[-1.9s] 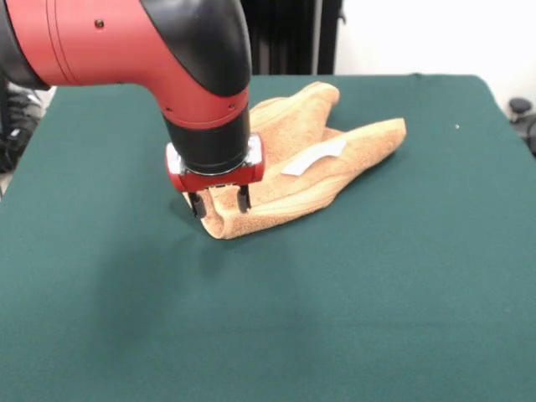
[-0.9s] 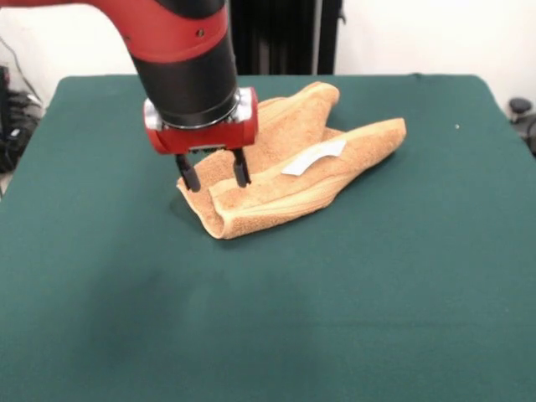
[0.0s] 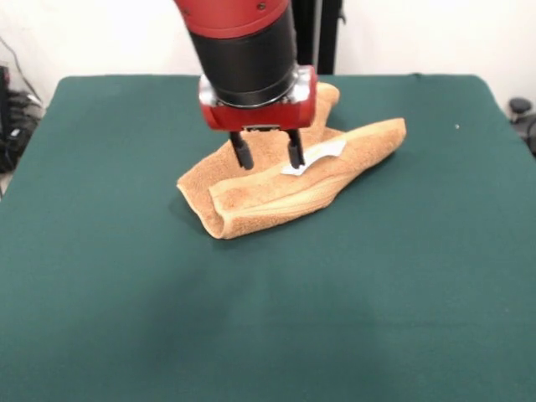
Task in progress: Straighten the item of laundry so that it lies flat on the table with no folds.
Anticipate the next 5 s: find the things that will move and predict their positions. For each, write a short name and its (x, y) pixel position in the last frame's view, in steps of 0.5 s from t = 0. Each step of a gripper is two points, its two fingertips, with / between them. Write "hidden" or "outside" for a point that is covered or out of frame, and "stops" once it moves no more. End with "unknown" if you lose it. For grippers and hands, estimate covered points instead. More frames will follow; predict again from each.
gripper: (293, 165)/(257, 166) (302, 163)/(267, 158) (303, 175)/(271, 168) (319, 190)/(290, 184) (315, 189)/(287, 182) (321, 179)/(292, 172) (326, 165)/(297, 158) (316, 169)/(288, 161) (310, 182)/(284, 173) stops

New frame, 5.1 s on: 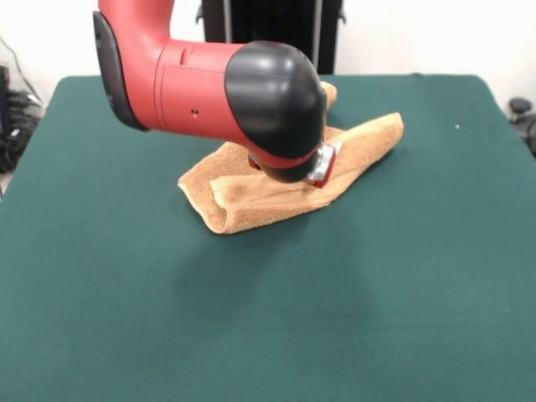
orange towel: (286, 160) (285, 160) (285, 160) (286, 162) (281, 166) (268, 227) (259, 260) (268, 273) stops
gripper: (310, 182)/(284, 173) (301, 180)/(301, 180) (301, 180)/(301, 180) (302, 177)/(302, 177) (299, 181)/(299, 181) (275, 267)/(275, 267) (246, 359)/(246, 359) (266, 361)/(266, 361) (265, 366)/(265, 366) (262, 361)/(262, 361) (257, 364)/(257, 364)

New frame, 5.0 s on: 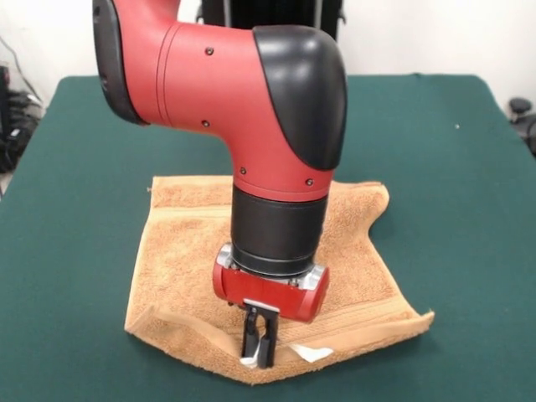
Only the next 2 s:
gripper: (257, 364)/(257, 364) (253, 366)/(252, 366) (264, 374)/(226, 360) (259, 372)/(221, 358) (194, 343)/(155, 328)

